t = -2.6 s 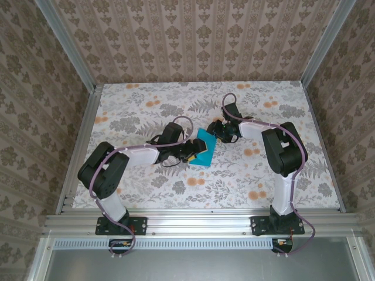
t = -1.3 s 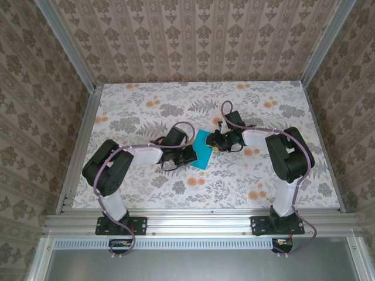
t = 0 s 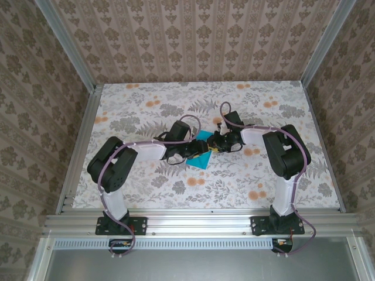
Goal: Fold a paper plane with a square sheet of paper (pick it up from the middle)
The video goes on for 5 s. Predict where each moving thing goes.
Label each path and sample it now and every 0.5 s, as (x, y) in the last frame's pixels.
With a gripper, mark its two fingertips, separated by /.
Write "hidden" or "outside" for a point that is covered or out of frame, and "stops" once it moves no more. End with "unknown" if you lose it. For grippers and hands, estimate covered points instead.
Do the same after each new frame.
robot's left gripper: (202, 153)/(208, 150) (203, 153)/(206, 152) (203, 153)/(205, 152) (203, 153)/(205, 152) (202, 154)/(206, 152) (196, 158)/(199, 157) (194, 163)/(195, 162) (193, 163)/(194, 162) (194, 163)/(195, 163) (194, 162)/(196, 162) (203, 151)/(205, 151)
robot's right gripper: (206, 146)/(210, 148) (206, 144)/(211, 147) (208, 150)/(213, 153) stops

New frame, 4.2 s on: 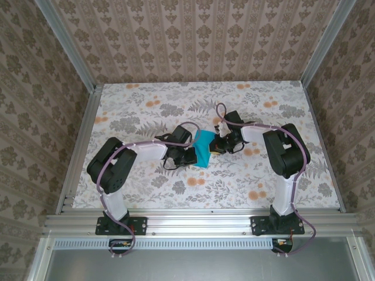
robot's left gripper: (194, 163)/(195, 162) (196, 158)/(198, 158) (204, 153)/(205, 152) (203, 154)/(205, 154) (203, 156)/(204, 155) (203, 156)/(204, 156) (202, 157)/(204, 157) (202, 157)/(204, 157) (202, 157)/(203, 157) (203, 155)/(204, 154) (201, 151)/(203, 150)

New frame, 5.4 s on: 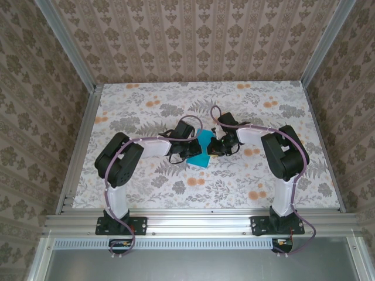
robot's right gripper: (208, 155)/(209, 155) (208, 155)/(209, 155) (206, 154)/(208, 155) (199, 158)/(200, 158) (202, 162)/(203, 162) (206, 164)/(207, 164) (205, 160)/(206, 160) (200, 163)/(201, 163) (203, 162)/(205, 162) (209, 163)/(210, 163) (208, 153)/(209, 153)

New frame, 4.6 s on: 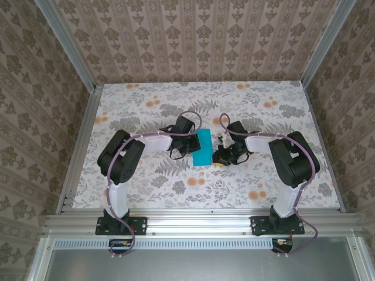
robot's left gripper: (197, 148)/(197, 148) (197, 149)/(198, 148) (197, 149)/(198, 148) (197, 148)/(198, 148) (201, 150)/(203, 149) (205, 156)/(206, 155) (203, 155)/(204, 154) (196, 147)/(197, 147) (187, 142)/(190, 141) (178, 149)/(187, 144) (189, 153)/(197, 148)
robot's right gripper: (212, 163)/(213, 164) (204, 150)/(206, 151) (210, 161)/(211, 162) (210, 158)/(211, 158) (210, 160)/(211, 161) (210, 160)/(211, 161) (210, 161)/(210, 162) (209, 162)/(209, 162) (207, 163)/(209, 163) (203, 142)/(207, 142) (206, 148)/(209, 149)

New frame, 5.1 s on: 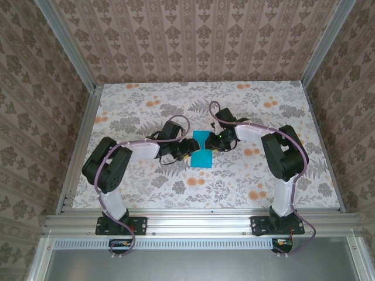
teal folded paper: (202, 149) (202, 149) (202, 149) (198, 148) (173, 141) (151, 139) (164, 144) (176, 146) (184, 148) stops
robot's left gripper: (190, 154)/(198, 149) (195, 153)/(202, 148) (198, 152)/(206, 147) (200, 150)/(201, 150) (176, 136)/(177, 136) (156, 138)/(157, 138) (173, 149)/(174, 149) (185, 149)/(191, 151) (181, 132)/(196, 132) (169, 153)/(180, 149) (169, 150)/(179, 145)
robot's right gripper: (207, 148)/(210, 149) (208, 149)/(211, 150) (208, 149)/(211, 150) (208, 147)/(213, 149) (221, 133)/(236, 139) (230, 133)/(244, 140) (236, 132)/(249, 141) (239, 132)/(252, 142) (224, 138)/(239, 146) (196, 154)/(207, 160) (190, 162)/(195, 165)

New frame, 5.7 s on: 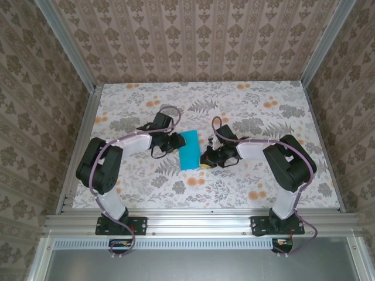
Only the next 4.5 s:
robot's right gripper: (199, 165)/(200, 165) (200, 164)/(201, 165) (201, 165)/(201, 165) (193, 155)/(193, 155) (190, 155)/(191, 155) (191, 156)/(191, 156) (188, 154)/(189, 154) stops

